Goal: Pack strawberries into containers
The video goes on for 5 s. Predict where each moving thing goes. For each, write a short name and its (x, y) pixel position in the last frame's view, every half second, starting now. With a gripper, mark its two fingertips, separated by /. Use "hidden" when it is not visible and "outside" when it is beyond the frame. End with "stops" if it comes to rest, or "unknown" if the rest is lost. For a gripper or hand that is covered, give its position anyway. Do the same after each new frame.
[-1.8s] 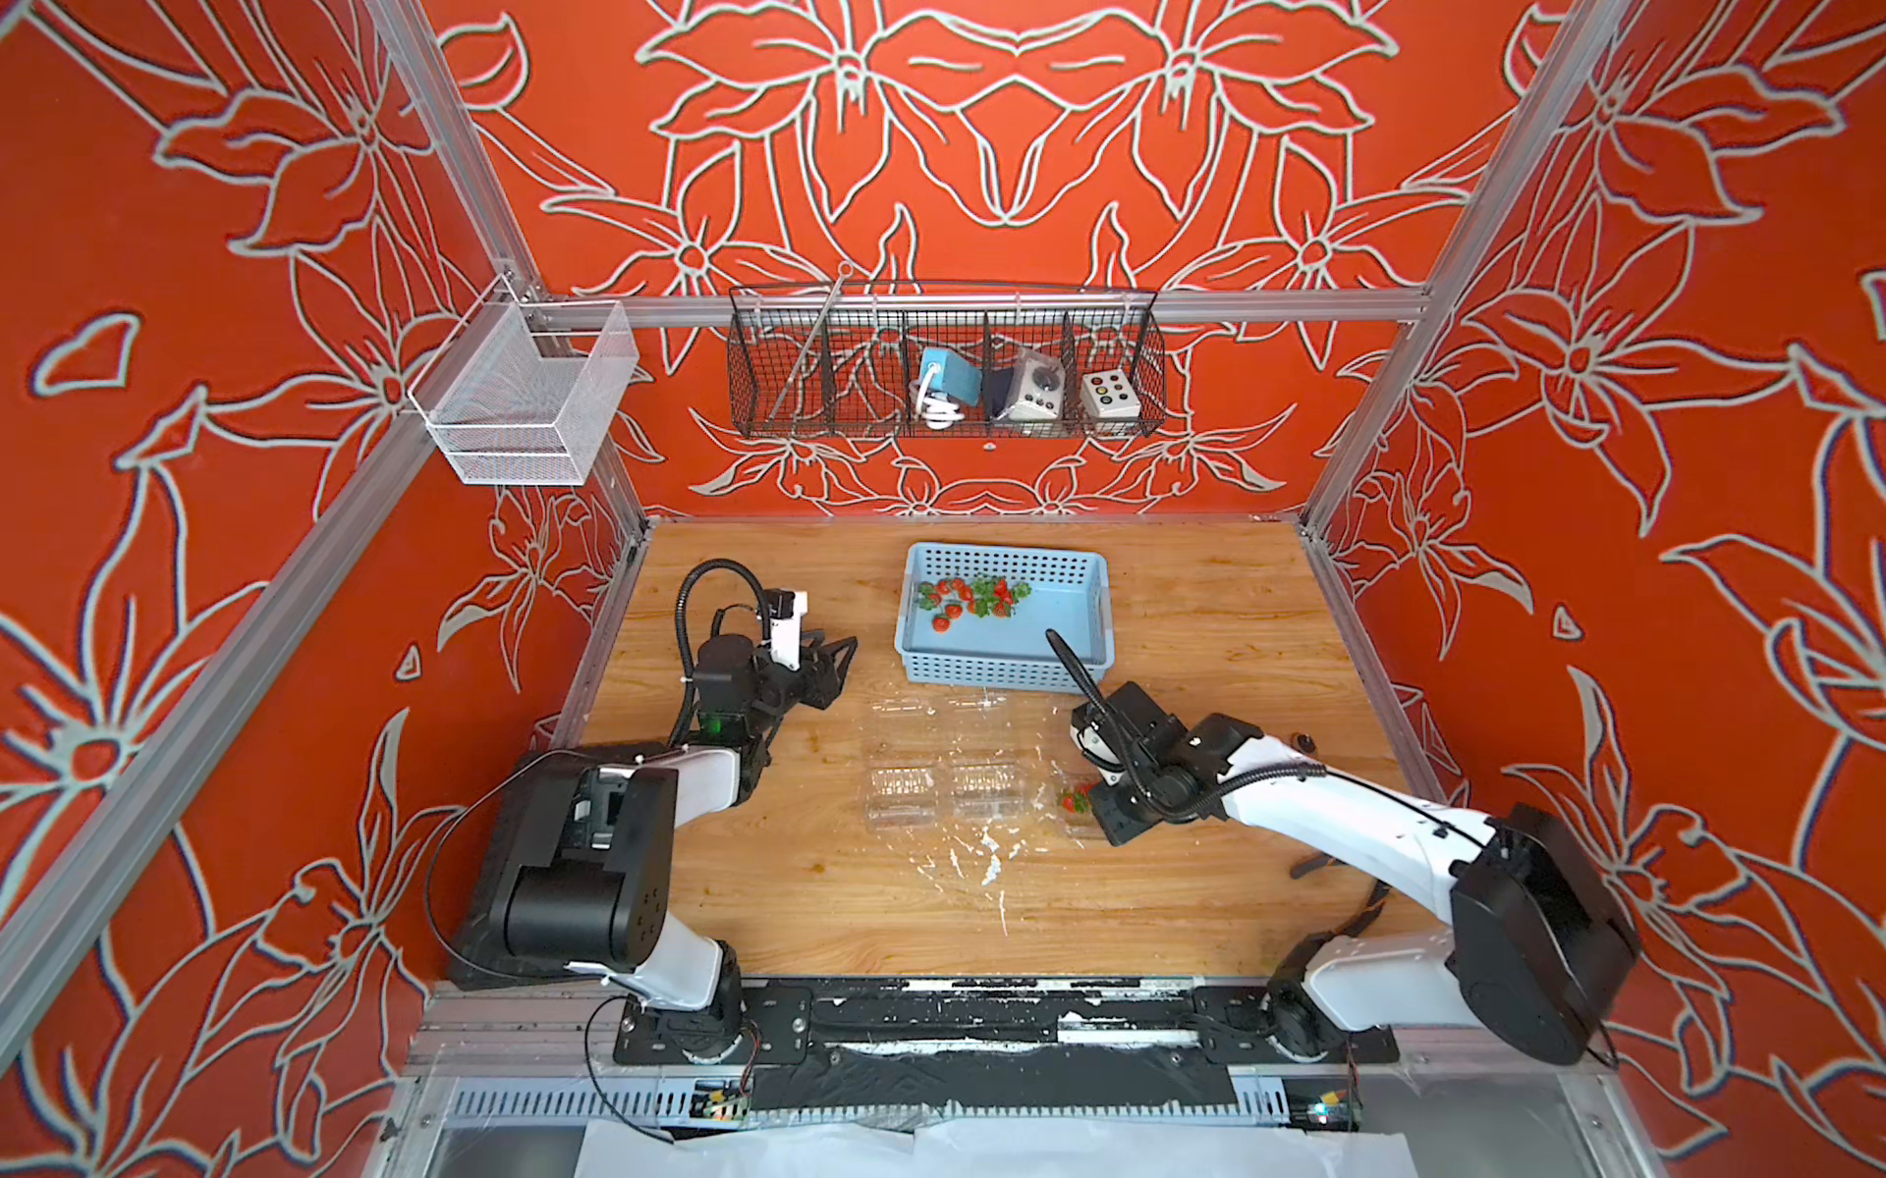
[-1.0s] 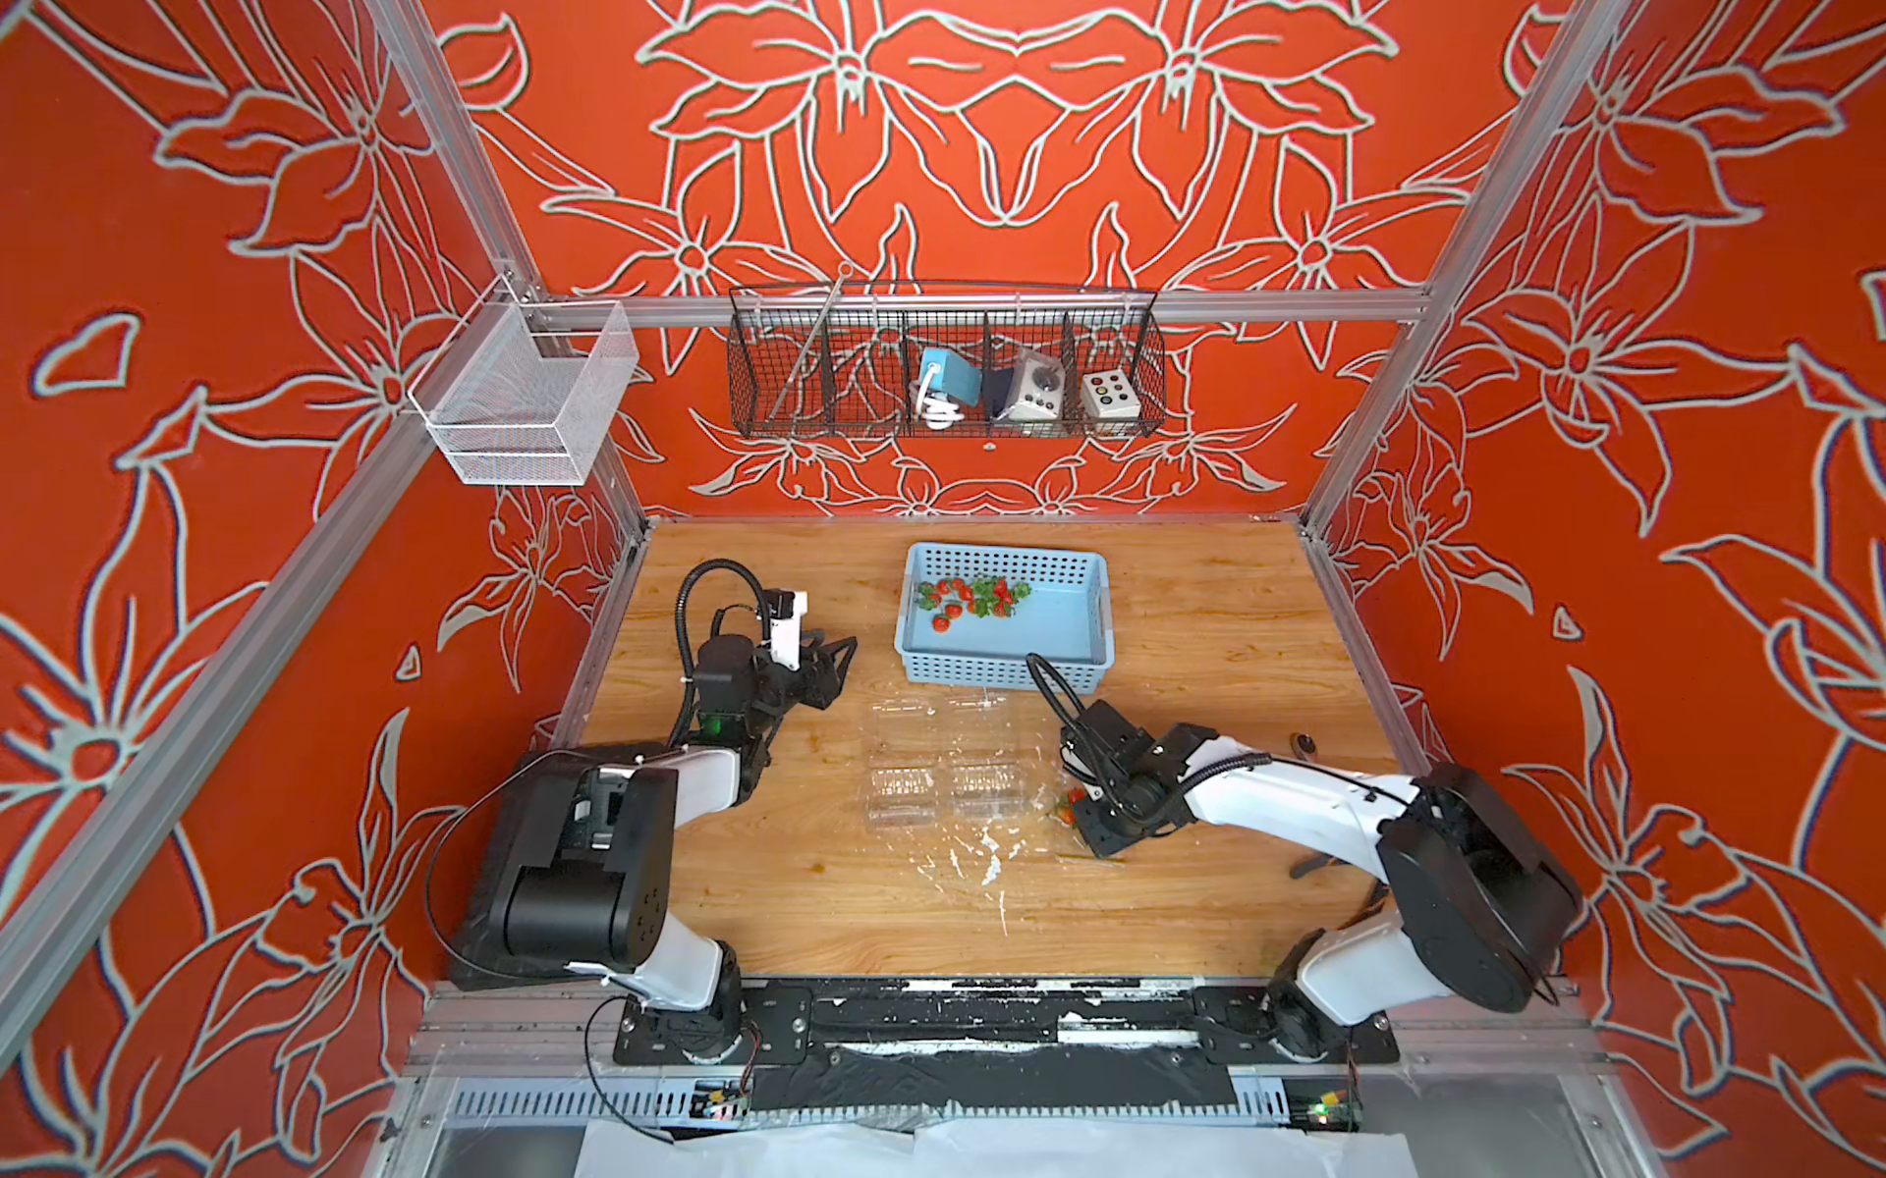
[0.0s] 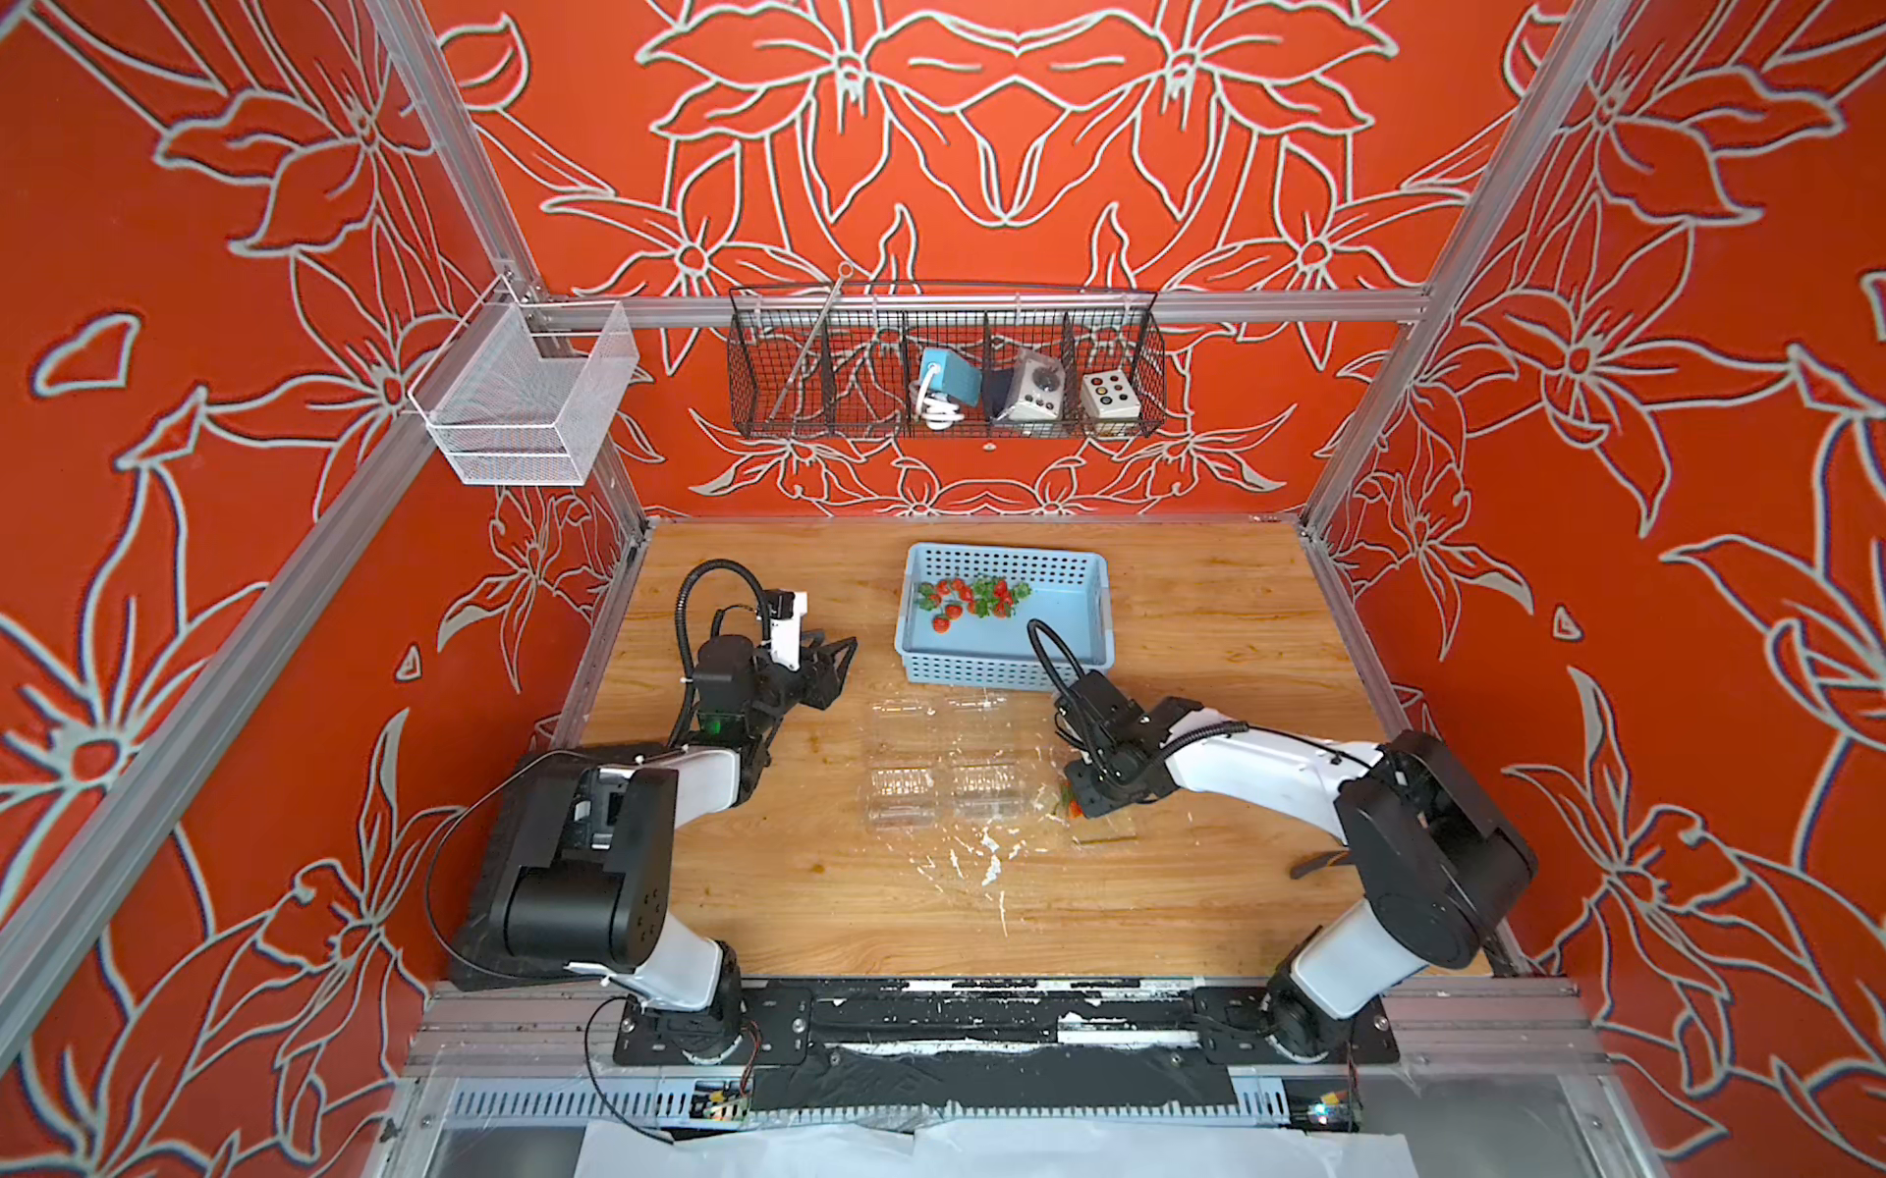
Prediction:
robot's right gripper: (1085, 795)/(1103, 789) (1090, 778)/(1113, 771) (1063, 663)/(1086, 655) (1020, 587)/(1041, 578) (994, 592)/(1013, 584) (1001, 588)/(1017, 580) (1004, 591)/(1016, 586) (1012, 591)/(1012, 591) (1023, 573)/(1023, 573) (1012, 576)/(1032, 567) (1014, 593)/(1033, 586)

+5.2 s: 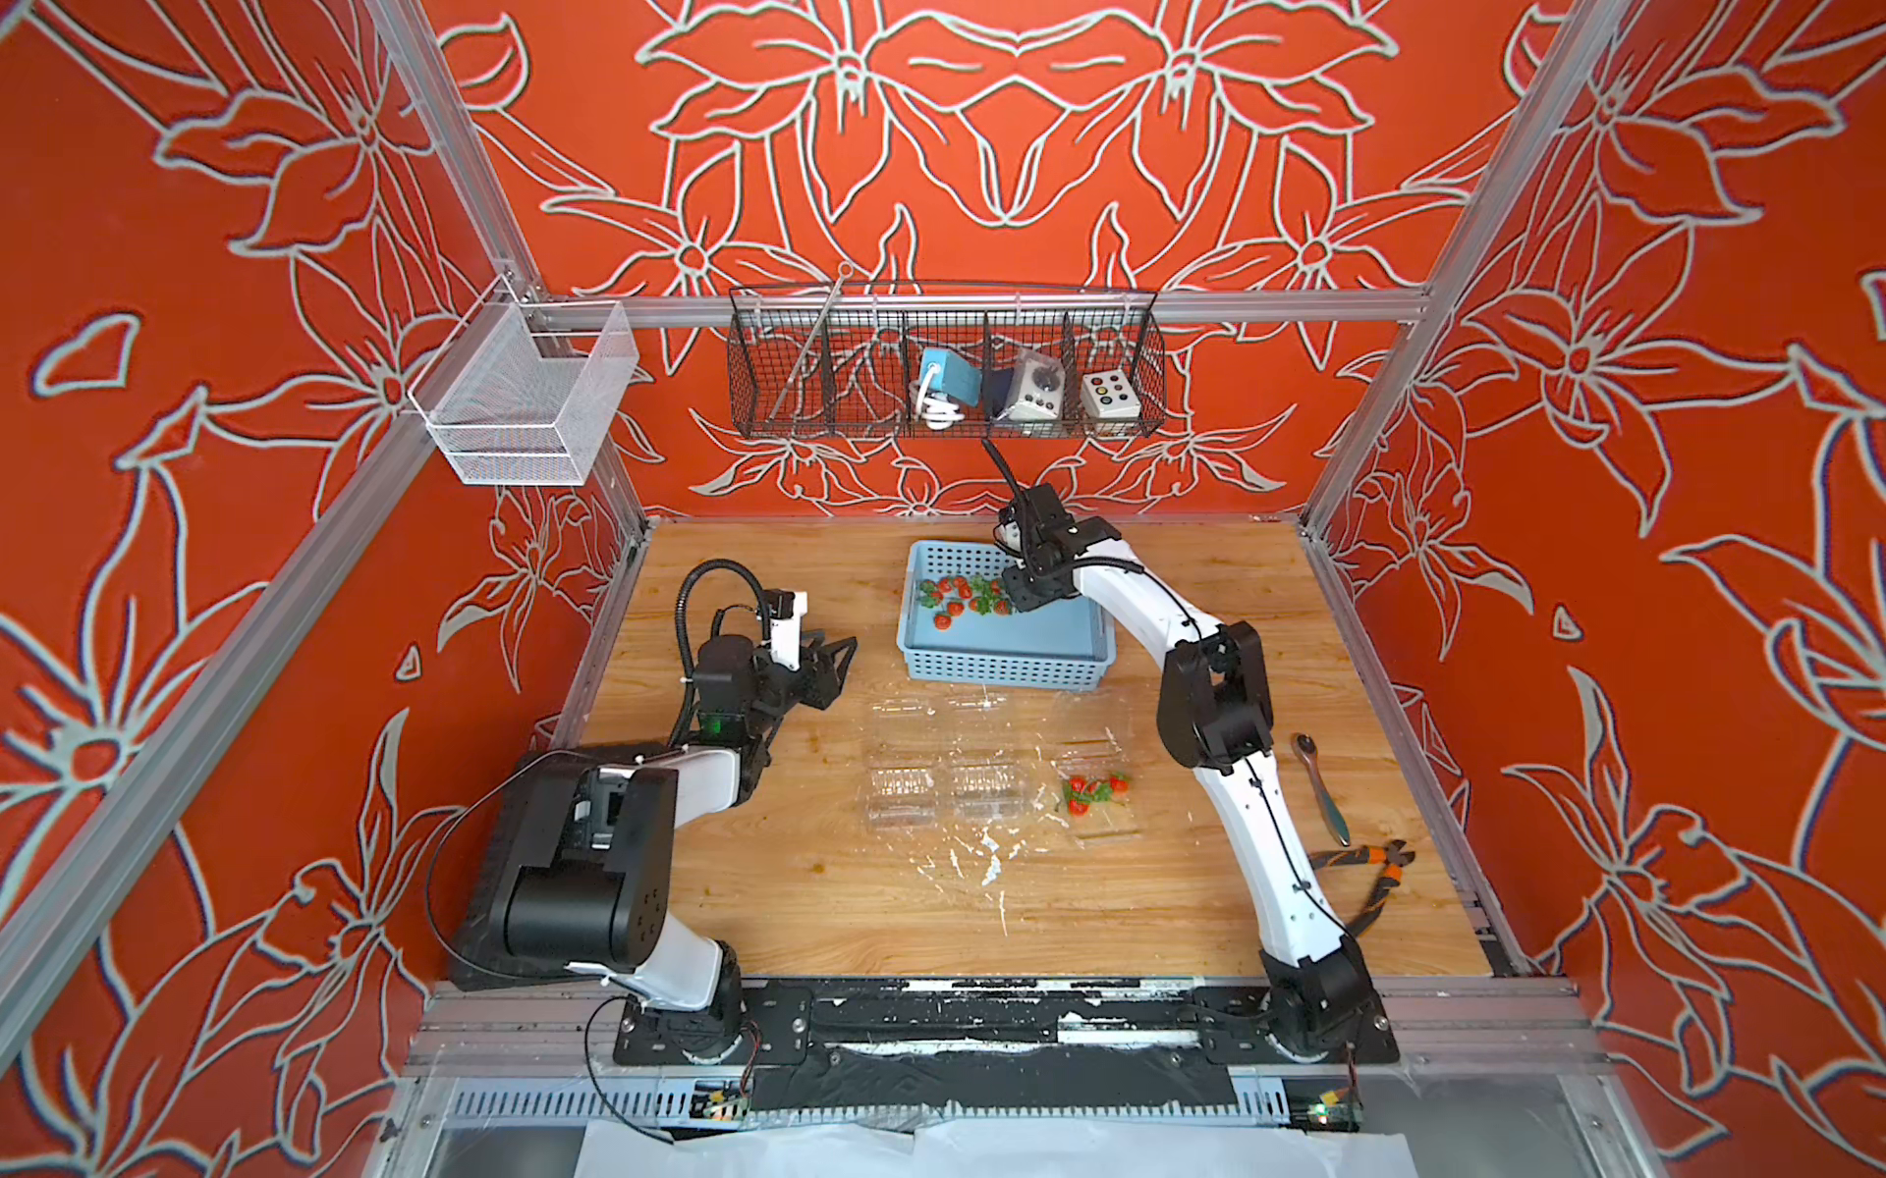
robot's right gripper: (1020, 593)/(1035, 587) (1035, 590)/(1035, 590) (1043, 600)/(1043, 600) (1050, 577)/(1050, 577) (1041, 594)/(1062, 584) (1045, 624)/(1064, 610) (1049, 628)/(1058, 621) (1050, 616)/(1051, 616) (1041, 605)/(1059, 592) (1028, 630)/(1055, 609) (1029, 622)/(1044, 611)

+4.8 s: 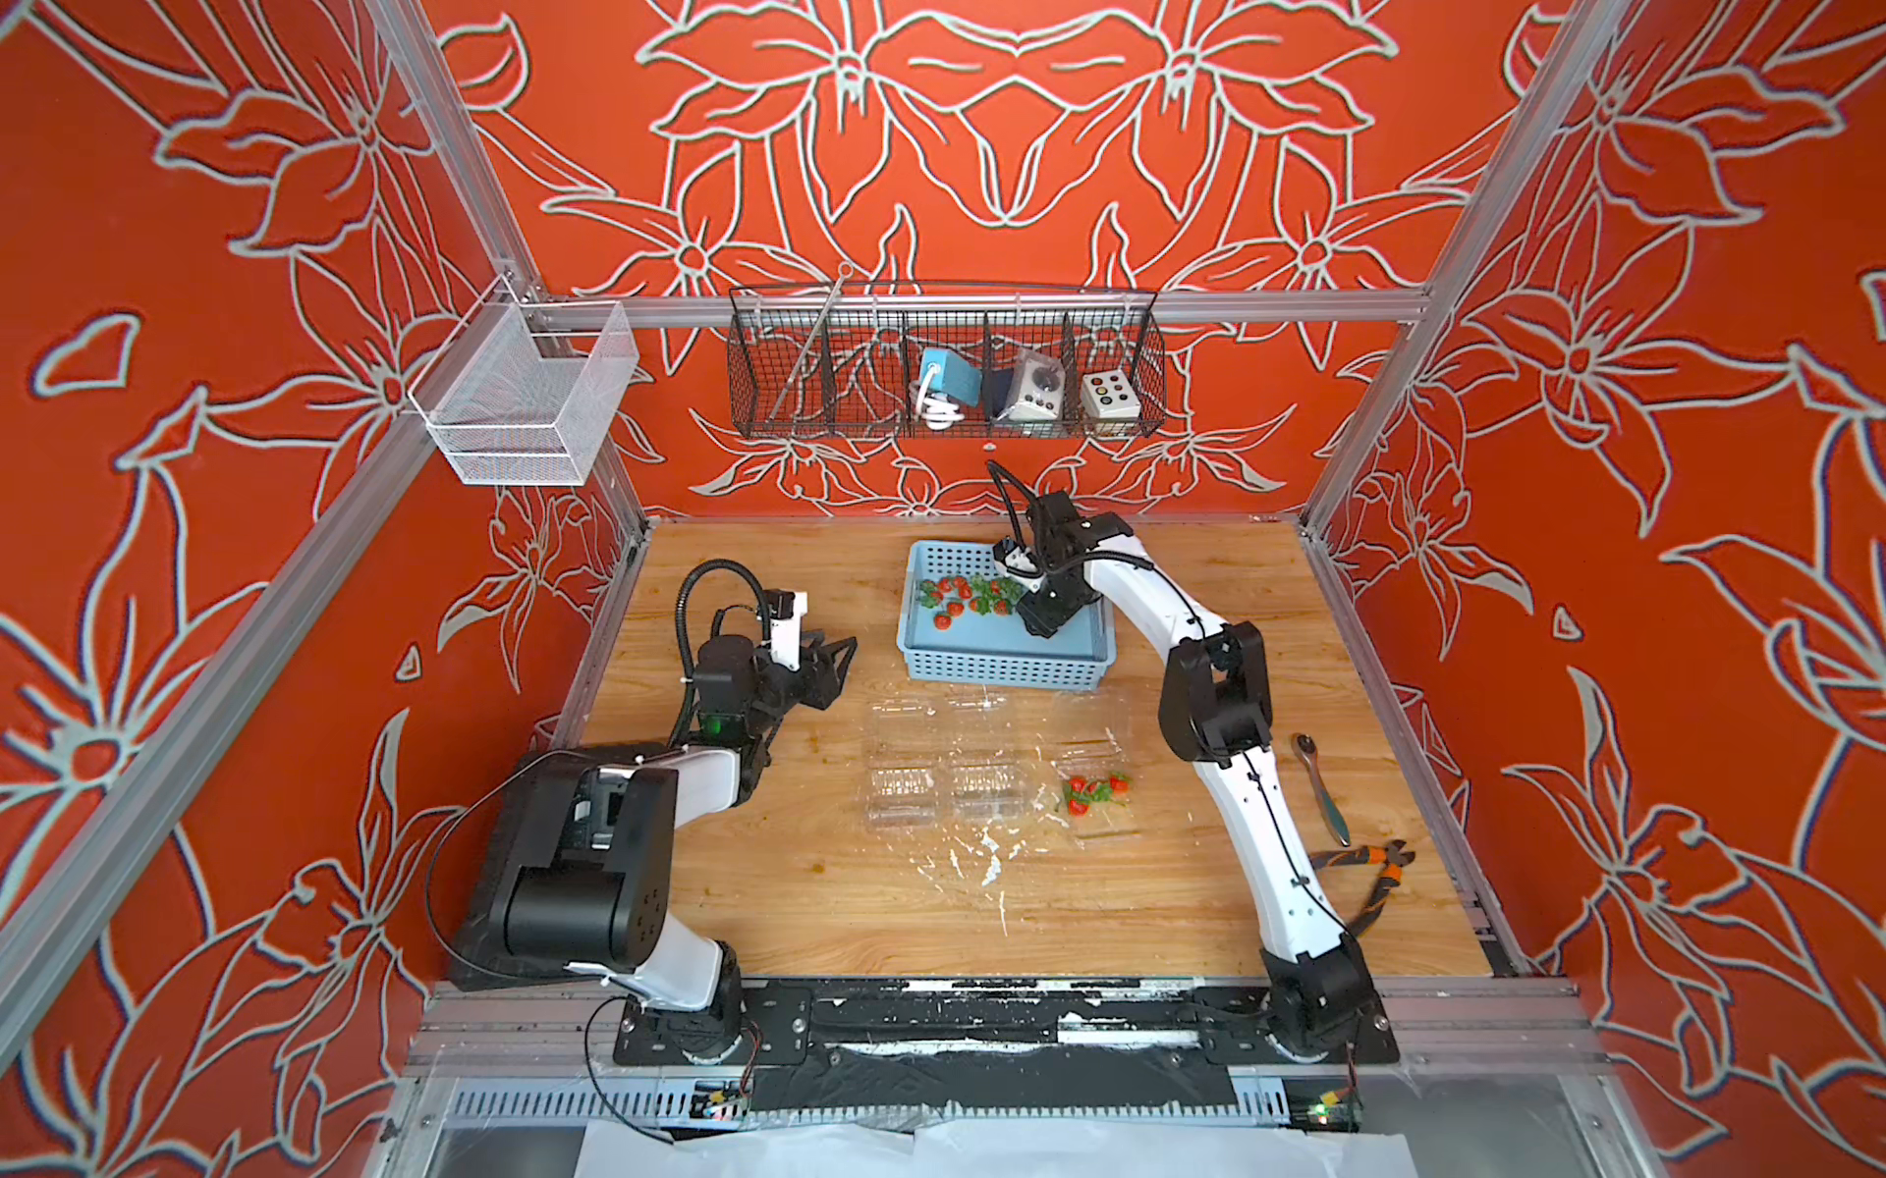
robot's right gripper: (1027, 629)/(1049, 611) (1031, 615)/(1039, 609) (1036, 609)/(1044, 603) (1056, 595)/(1066, 589) (1102, 720)/(1113, 715) (1107, 791)/(1121, 786) (1099, 791)/(1121, 784) (1048, 618)/(1073, 609) (1002, 588)/(1023, 579) (987, 575)/(1006, 568) (993, 577)/(1010, 572)

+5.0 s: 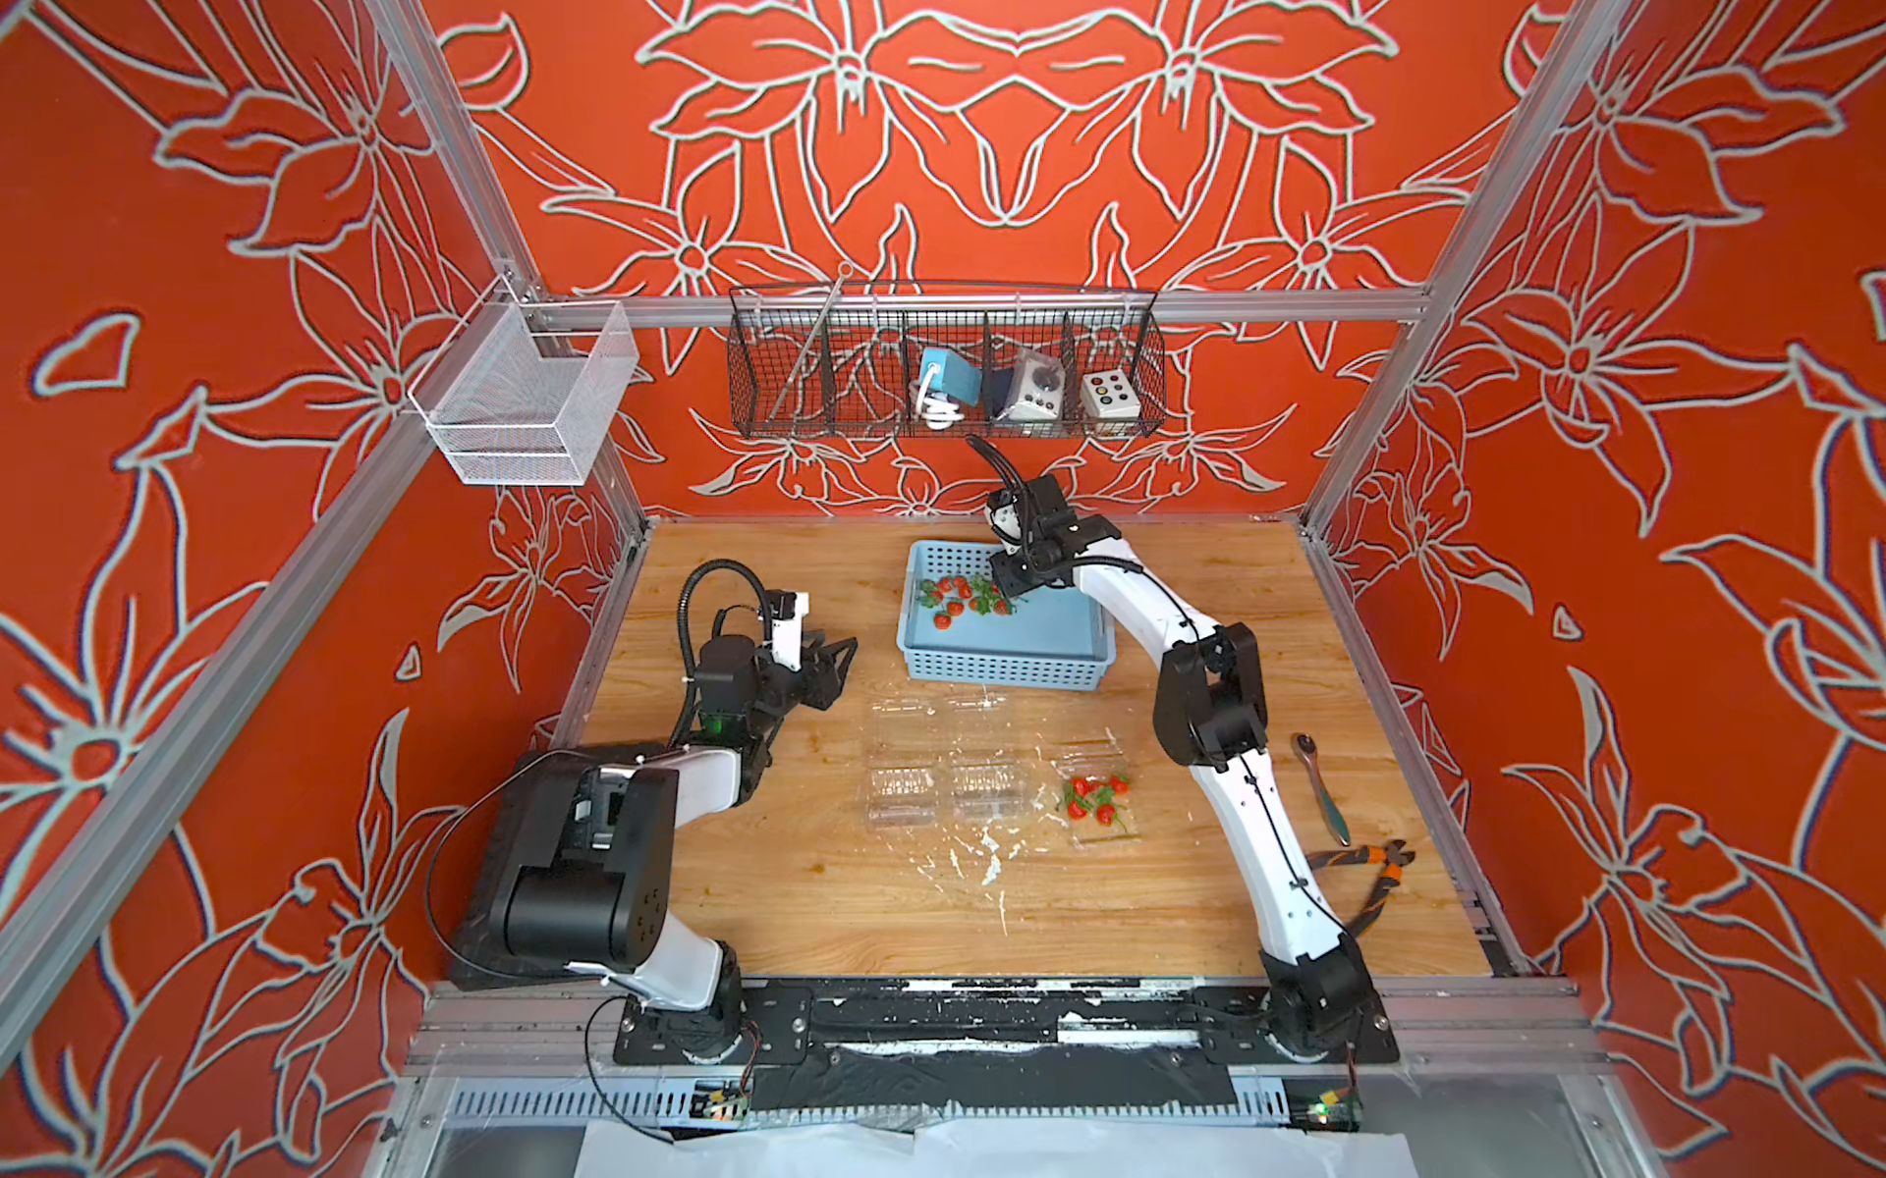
red strawberry: hidden hidden hidden hidden hidden hidden hidden (1133, 769) (1126, 809) stops
robot's left gripper: (827, 631)/(855, 641) (827, 631)/(855, 641) (827, 631)/(856, 641) (827, 631)/(856, 641) (827, 631)/(856, 641) (831, 632)/(859, 642) (893, 636)/(922, 655) (983, 642)/(1009, 664) (1018, 658)/(1043, 680) (1037, 653)/(1061, 675) (1057, 647)/(1079, 670)
robot's right gripper: (993, 577)/(1010, 572) (997, 582)/(1010, 578) (1004, 573)/(1010, 571) (1001, 578)/(1002, 578) (1013, 578)/(1013, 578) (1038, 593)/(1039, 593) (1117, 664)/(1117, 664) (1138, 777)/(1139, 777) (1131, 807)/(1131, 807) (1124, 810)/(1145, 807) (1134, 794)/(1156, 793)

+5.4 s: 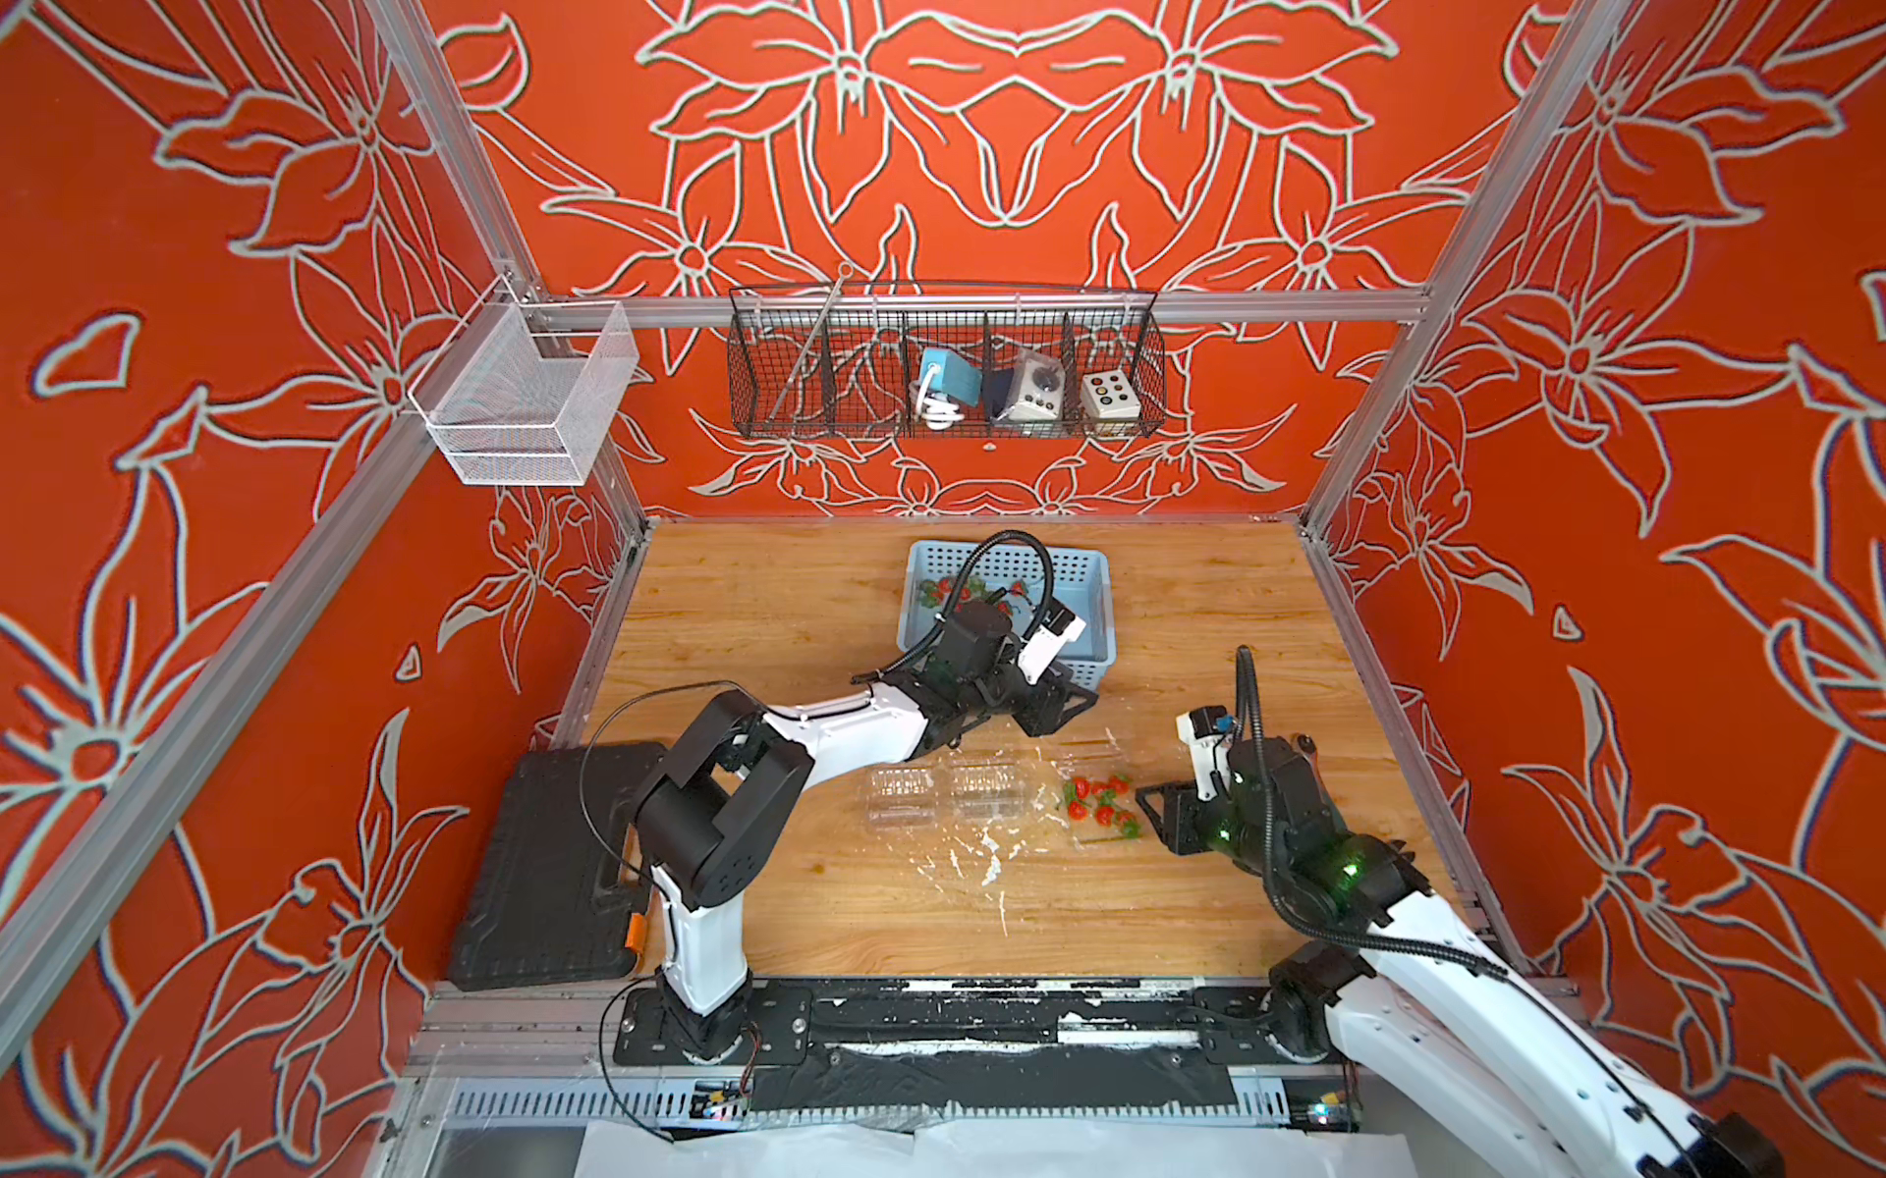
robot's left gripper: (1078, 673)/(1097, 697) (1089, 694)/(1107, 719) (1090, 740)/(1106, 768) (1091, 795)/(1105, 825) (1091, 803)/(1105, 834) stops
robot's right gripper: (1134, 792)/(1158, 791) (1139, 797)/(1163, 797) (1150, 798)/(1174, 798) (1159, 784)/(1184, 786) (1151, 812)/(1177, 819) (1143, 814)/(1166, 822) stops

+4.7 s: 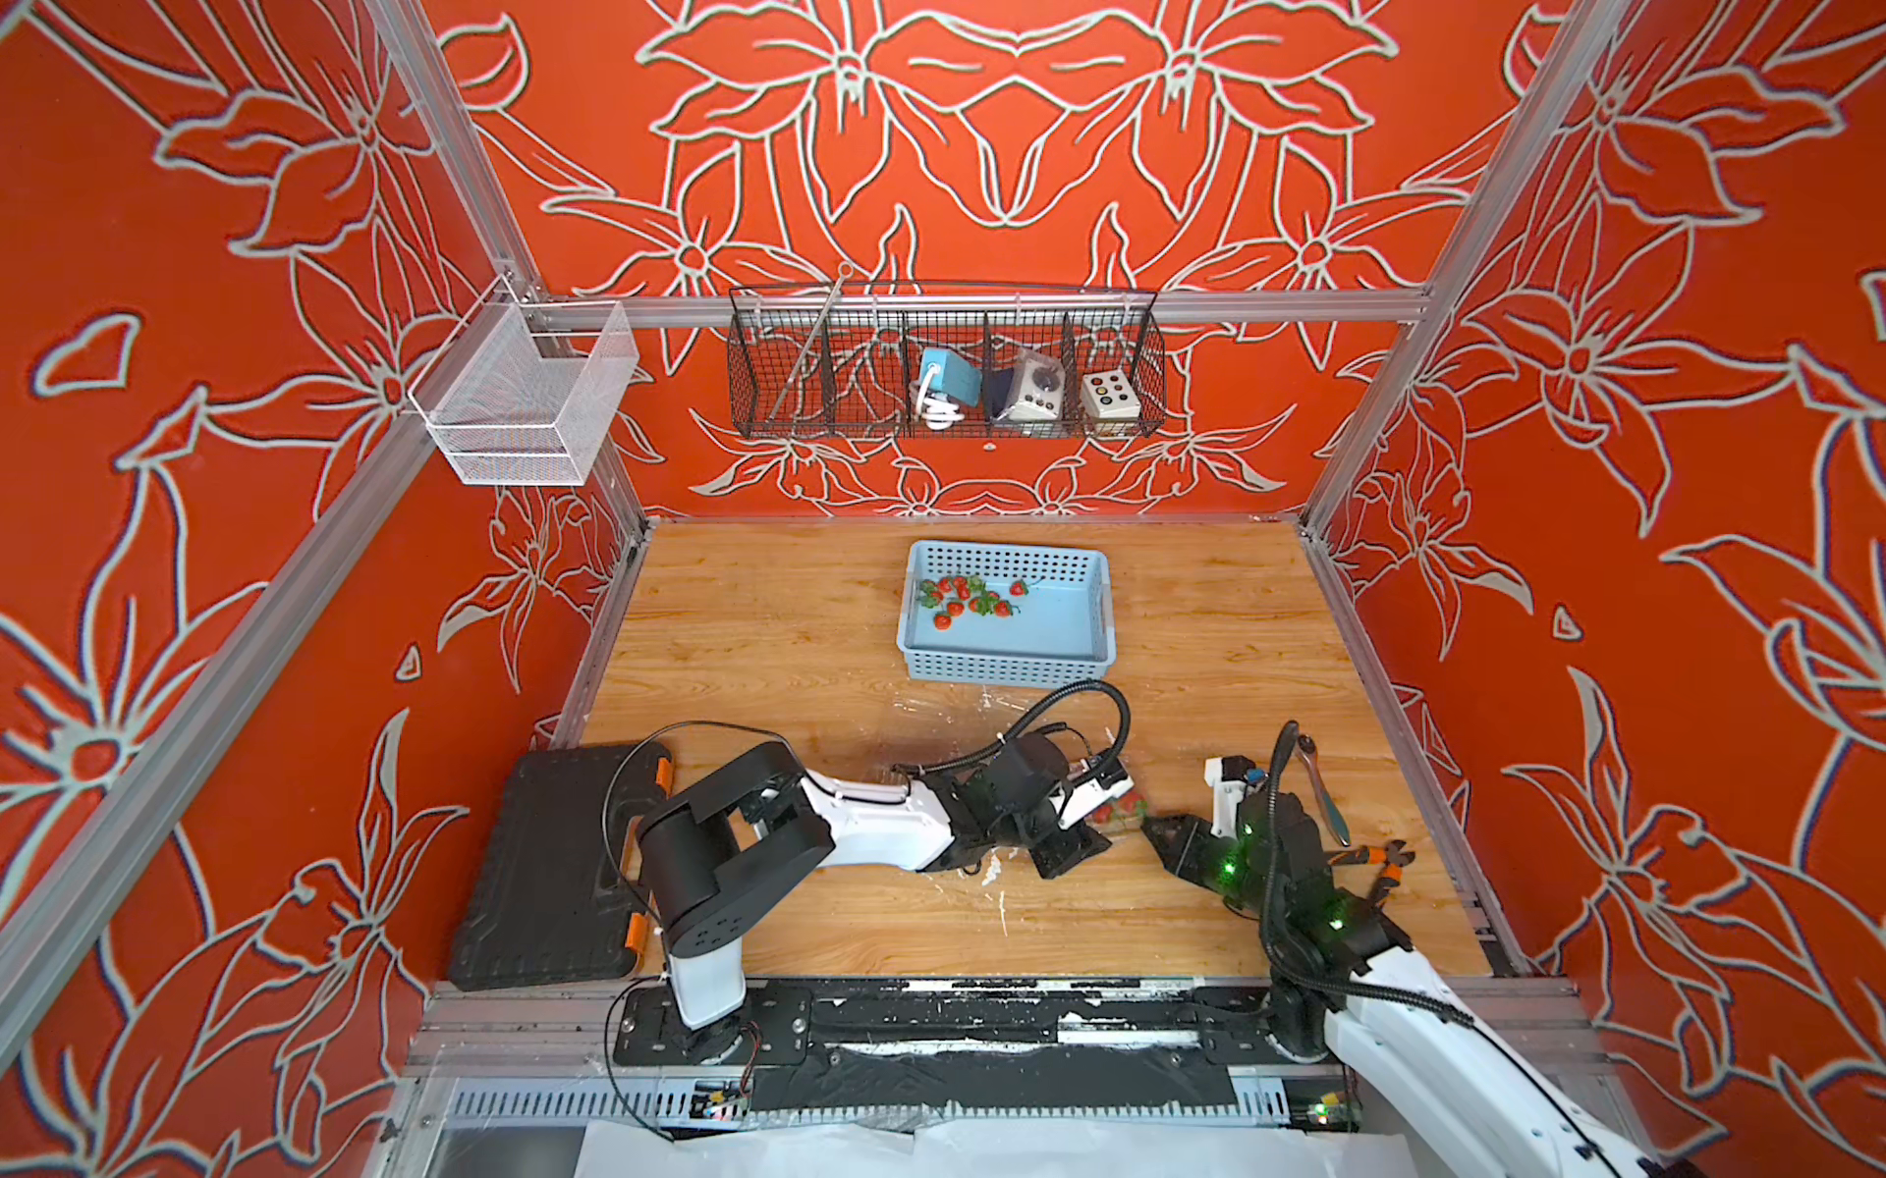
clear clamshell with strawberries: (1102, 801) (1102, 801) (1106, 797) (1108, 792) (1113, 789) (1123, 783) (1135, 769) stops
red strawberry: hidden hidden hidden (1084, 801) (1084, 801) hidden (1117, 775) stops
red strawberry: (1105, 813) (1105, 813) (1108, 809) (1108, 804) hidden hidden (1137, 780) stops
red strawberry: (1129, 813) (1129, 813) (1131, 809) (1129, 804) hidden hidden (1158, 775) stops
robot's left gripper: (1097, 813)/(1111, 844) (1098, 813)/(1112, 846) (1102, 807)/(1117, 840) (1031, 678)/(1058, 708) (836, 635)/(869, 642) (813, 639)/(848, 645) (824, 638)/(857, 646) (836, 642)/(867, 652) (857, 639)/(886, 649) stops
robot's right gripper: (1145, 824)/(1153, 828) (1143, 822)/(1160, 831) (1154, 816)/(1173, 825) (1132, 775)/(1150, 776) (1062, 838)/(1080, 832) (1056, 822)/(1077, 816) (1087, 713)/(1112, 711) (1004, 586)/(1027, 580) (995, 570)/(1019, 565) (1007, 593)/(1029, 588) (1005, 585)/(1029, 581)

